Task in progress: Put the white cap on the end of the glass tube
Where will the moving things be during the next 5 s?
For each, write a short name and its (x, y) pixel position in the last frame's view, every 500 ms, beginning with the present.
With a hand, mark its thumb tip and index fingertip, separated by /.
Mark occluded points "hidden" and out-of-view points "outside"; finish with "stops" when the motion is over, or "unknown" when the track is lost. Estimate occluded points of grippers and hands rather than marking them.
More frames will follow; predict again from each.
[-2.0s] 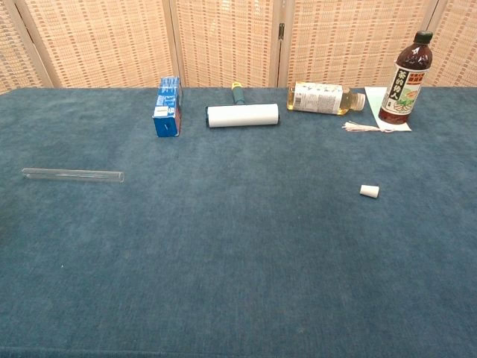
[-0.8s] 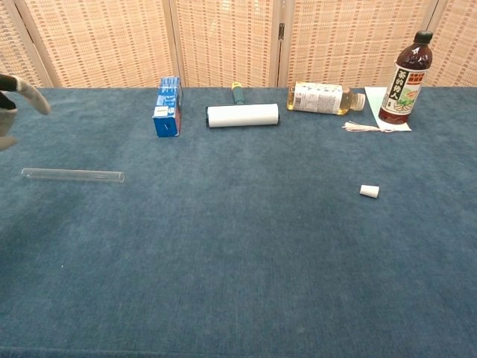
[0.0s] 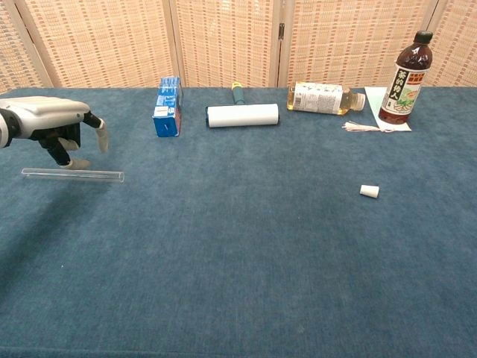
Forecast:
clear glass tube: (73, 175) (73, 175) (73, 175) (72, 175) (69, 175) (79, 159) (88, 142) (91, 132) (92, 134) (90, 140) (88, 144)
white cap: (370, 191) (370, 191) (370, 191) (370, 191) (370, 191) (370, 191) (370, 191) (370, 191) (370, 191) (366, 189) (357, 186)
left robot hand: (89, 163)/(104, 151) (89, 173)/(94, 163) (83, 178)/(90, 169) (83, 180)/(89, 172) (82, 181)/(85, 173) (89, 164)/(93, 155) (93, 146)/(97, 135) (94, 138)/(100, 126) (95, 140)/(101, 127) (93, 145)/(99, 134) (90, 150)/(98, 137)
right robot hand: outside outside outside outside outside outside outside (461, 156)/(429, 183) (431, 167)/(405, 192) (399, 167)/(377, 190) (388, 151)/(365, 175)

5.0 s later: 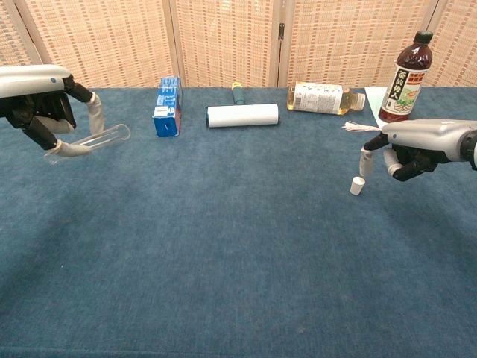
clear glass tube: (88, 144) (89, 145) (94, 148) (95, 152) (92, 158) (91, 161) (89, 163) (86, 165) (87, 165) (117, 135) (168, 113)
white cap: (357, 186) (357, 186) (357, 186) (357, 186) (357, 186) (357, 186) (357, 186) (357, 186) (356, 180) (353, 106) (323, 37)
left robot hand: (90, 150)/(98, 137) (91, 151)/(99, 139) (97, 155)/(103, 142) (98, 158)/(104, 145) (95, 164)/(102, 151) (94, 167)/(101, 155) (92, 169)/(99, 157) (89, 170)/(97, 159) (90, 170)/(98, 159) (121, 139)/(127, 128) (173, 113)/(177, 102)
right robot hand: (388, 151)/(365, 175) (416, 113)/(385, 129) (407, 157)/(383, 123) (389, 164)/(373, 140) (376, 182)/(364, 164) (367, 189)/(359, 176) (360, 189)/(353, 178) (358, 188)/(352, 179) (356, 181)/(350, 175) (356, 105)/(347, 98) (329, 37)/(319, 27)

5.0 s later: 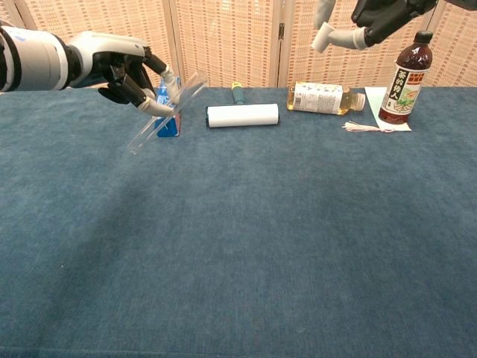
clear glass tube: (168, 113) (193, 104) (211, 102) (216, 104) (217, 104) (219, 107) (223, 112) (221, 115) (219, 117) (216, 117) (197, 123)
white cap: (323, 37) (290, 30) (271, 30) (268, 36) (266, 42) (262, 47) (256, 53) (253, 57) (253, 61) (255, 66) (237, 82)
left robot hand: (173, 113)/(177, 102) (197, 102)/(200, 93) (215, 100)/(217, 91) (221, 101)/(222, 92) (222, 102)/(224, 93) (225, 105)/(226, 96) (228, 108)/(229, 99) (226, 109)/(227, 100) (225, 111)/(226, 102) (222, 112)/(223, 103) (204, 121)/(206, 111)
right robot hand: (329, 37)/(319, 27) (295, 30)/(287, 20) (276, 31)/(268, 20) (273, 36)/(265, 25) (270, 42)/(262, 31) (266, 47)/(257, 36) (259, 53)/(252, 42) (256, 58)/(248, 48) (256, 65)/(248, 52) (261, 85)/(251, 53) (278, 76)/(261, 32)

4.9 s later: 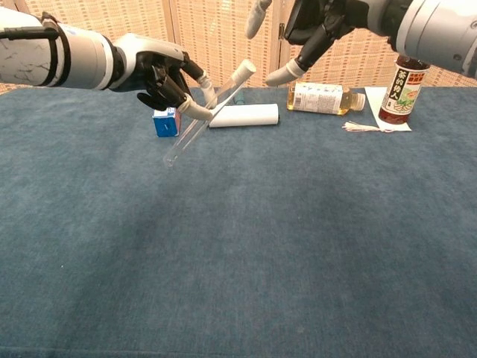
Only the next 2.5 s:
clear glass tube: (204, 120) (169, 136) (157, 153) (164, 167) (167, 173) (167, 174)
white cap: (243, 72) (215, 118) (206, 155) (213, 172) (216, 182) (217, 184)
left robot hand: (211, 116)/(212, 107) (177, 138)/(182, 128) (168, 158)/(172, 149) (176, 172)/(179, 163) (177, 175)/(183, 170) (157, 139)/(168, 133)
right robot hand: (267, 81)/(250, 37) (324, 55)/(306, 11) (355, 48)/(337, 1) (362, 56)/(344, 6) (367, 56)/(350, 6) (416, 53)/(398, 2)

